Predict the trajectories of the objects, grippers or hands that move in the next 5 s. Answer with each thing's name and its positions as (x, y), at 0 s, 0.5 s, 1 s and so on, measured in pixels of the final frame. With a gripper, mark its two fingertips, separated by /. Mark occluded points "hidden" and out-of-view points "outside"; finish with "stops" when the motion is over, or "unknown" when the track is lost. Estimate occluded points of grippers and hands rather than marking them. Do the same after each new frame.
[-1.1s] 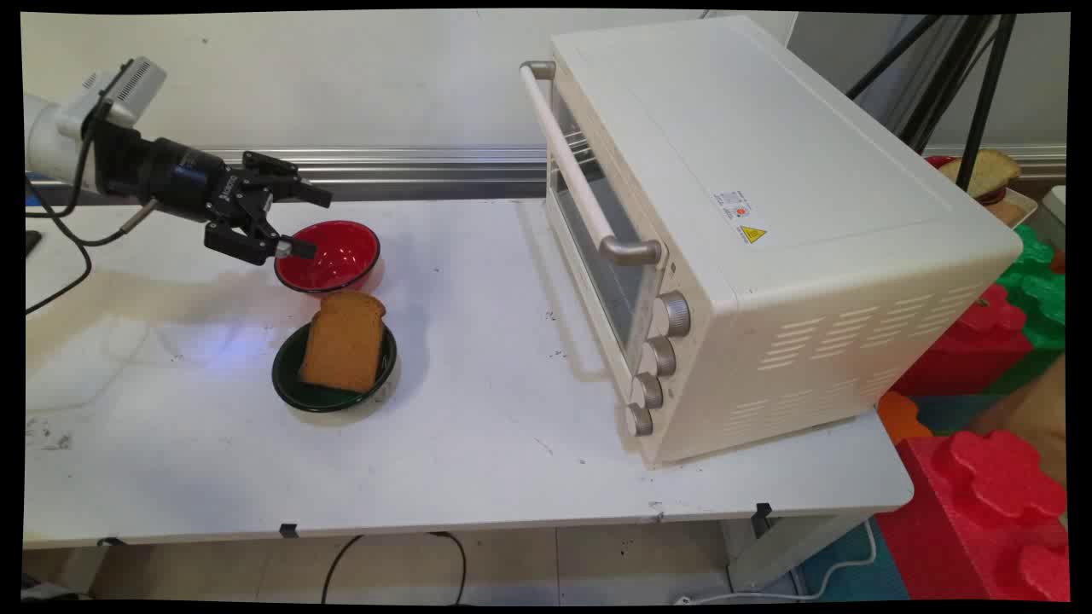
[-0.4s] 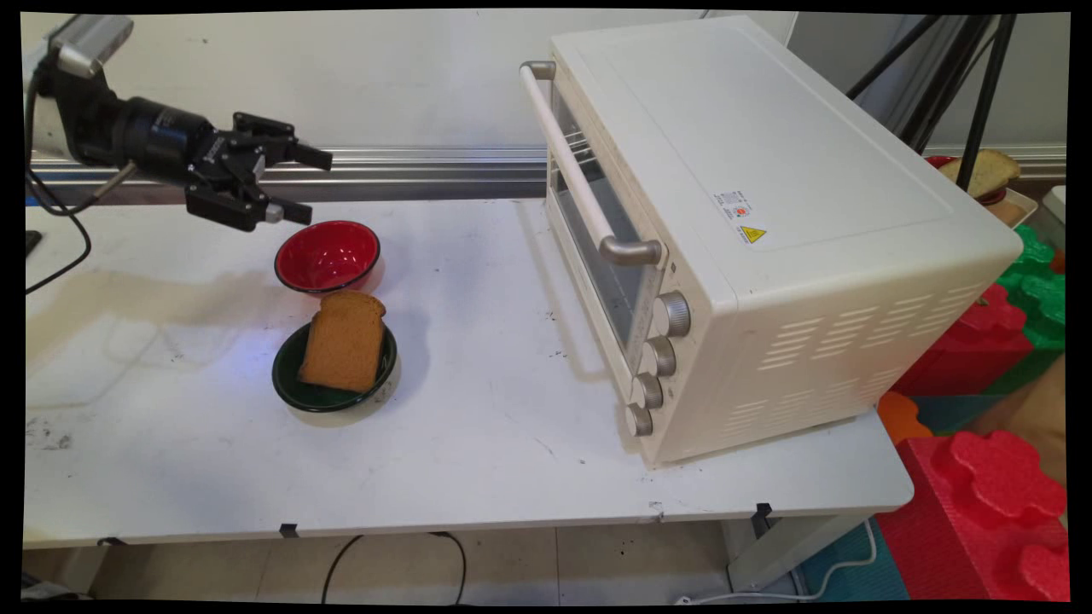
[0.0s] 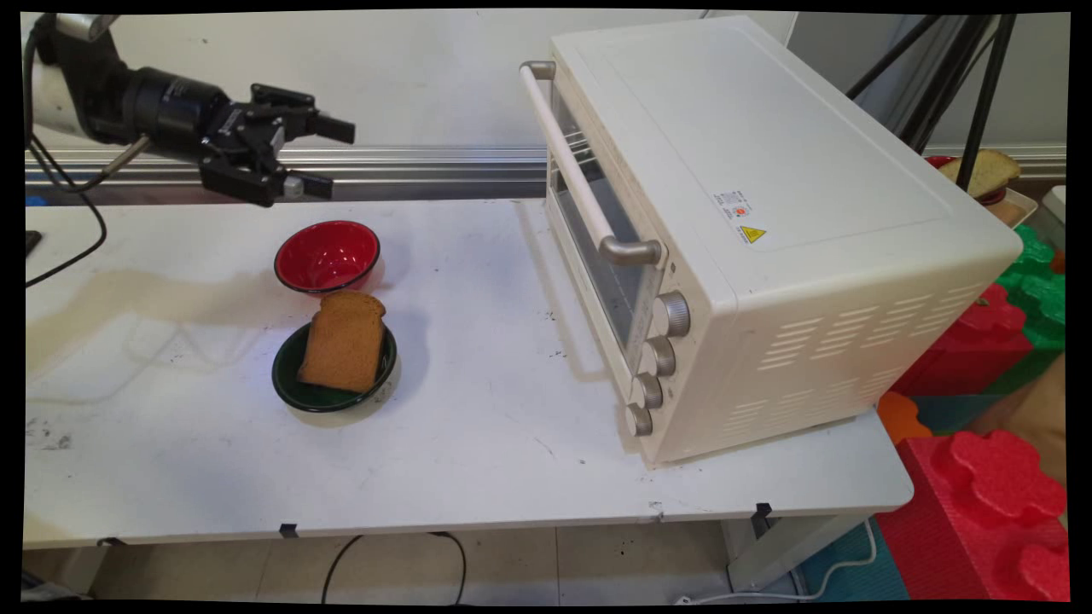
glass oven door with handle: (594, 223) (594, 223) (594, 223) (594, 223) (594, 223) (593, 224) (590, 225) (579, 227) (568, 232) (551, 242) (527, 257)
black robot gripper: (331, 188)/(355, 133) (399, 152)/(412, 99) (473, 130)/(476, 75) (509, 131)/(509, 93) (545, 132)/(541, 111) (579, 134)/(572, 129) (583, 145)/(573, 140) (572, 158)/(562, 153) (550, 172)/(540, 167) (518, 195)/(509, 190) (475, 226)/(468, 219)

